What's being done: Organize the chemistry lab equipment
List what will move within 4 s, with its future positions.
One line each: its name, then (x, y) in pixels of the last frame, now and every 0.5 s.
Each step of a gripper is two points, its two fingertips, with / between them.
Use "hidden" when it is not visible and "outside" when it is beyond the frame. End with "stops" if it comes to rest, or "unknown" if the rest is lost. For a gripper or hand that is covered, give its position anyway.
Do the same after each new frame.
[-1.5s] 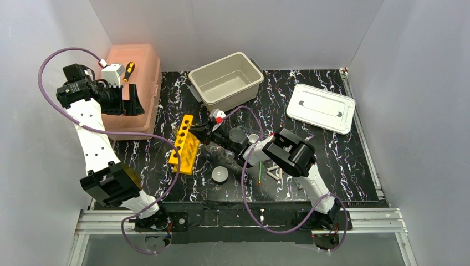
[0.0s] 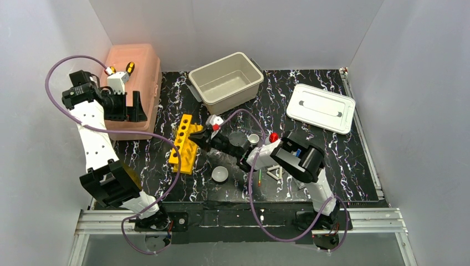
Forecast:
robot's left gripper: (126, 117)/(147, 118) (133, 126)/(151, 126) (140, 130)/(157, 131) (146, 134)/(162, 137) stops
robot's right gripper: (189, 136)/(189, 134) (189, 144)/(190, 143) (199, 138)/(199, 137) (197, 133)/(198, 133) (191, 128)/(192, 127) stops

